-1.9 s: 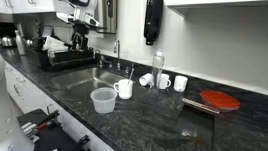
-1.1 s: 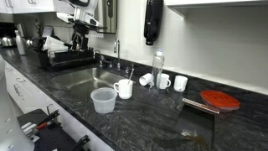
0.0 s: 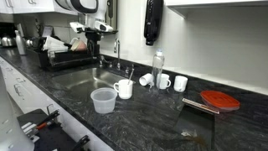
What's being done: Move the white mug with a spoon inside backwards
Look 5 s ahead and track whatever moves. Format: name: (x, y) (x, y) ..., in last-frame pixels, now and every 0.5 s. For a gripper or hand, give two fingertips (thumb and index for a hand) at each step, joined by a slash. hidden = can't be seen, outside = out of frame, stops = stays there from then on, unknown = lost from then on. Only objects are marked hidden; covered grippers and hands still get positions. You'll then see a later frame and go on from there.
white mug with spoon: (125, 89) (125, 89) (125, 89) (125, 89) (125, 89) (125, 89) (126, 89) (127, 88) (127, 85) (121, 76) (121, 75)
gripper: (94, 62)/(90, 57) (95, 63)/(91, 57) (107, 72)/(105, 66) (110, 79)/(108, 73) (113, 83)/(112, 76) (115, 91)/(115, 84) (116, 92)/(116, 88) (116, 91)/(116, 90) (117, 88)/(117, 87) (111, 79)/(110, 78) (107, 80)/(107, 79)

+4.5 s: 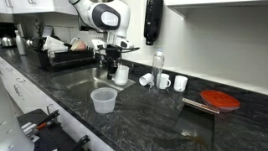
white mug with spoon: (121, 75) (121, 75) (121, 75) (122, 75) (122, 75) (124, 75) (131, 75) (133, 77) (134, 77) (140, 80) (141, 83)
clear plastic bottle: (157, 71) (157, 71) (157, 71) (157, 71) (157, 71) (157, 71) (157, 71) (159, 72) (160, 73) (162, 73) (165, 77)
gripper: (110, 79)/(109, 78) (107, 80)/(107, 79) (107, 80)/(107, 79) (113, 78)/(112, 77) (114, 79)/(112, 78) (114, 79)/(113, 79) (127, 79)/(125, 78) (131, 80)/(129, 80) (131, 81)/(129, 80) (141, 86)/(139, 86) (142, 87)/(140, 87)

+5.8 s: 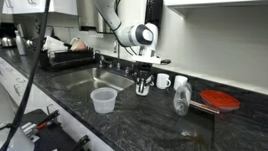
gripper: (142, 93)/(140, 92) (143, 93)/(140, 92) (147, 93)/(136, 91) (147, 90)/(132, 85) (139, 80)/(124, 75) (131, 78)/(117, 71) stops

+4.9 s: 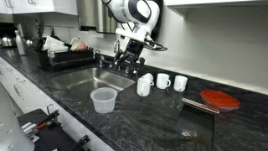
clear plastic bottle: hidden hidden hidden hidden hidden hidden (195, 122) (192, 119) (188, 122) hidden hidden
human hand: outside outside outside outside (183, 147)/(185, 140) (193, 136)/(177, 125) (201, 123)/(187, 99) (194, 109)/(171, 95) (195, 118)/(177, 101) (204, 123)/(213, 119) outside

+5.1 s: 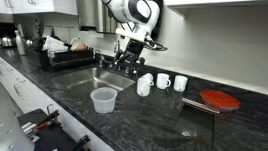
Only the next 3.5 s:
clear plastic bottle: hidden hidden hidden hidden hidden (195, 102) (196, 78) (195, 75)
human hand: outside outside outside (193, 140)/(186, 132) (196, 129)/(182, 114) (202, 98)/(198, 76) (202, 73)/(206, 58) (203, 72)/(204, 63)

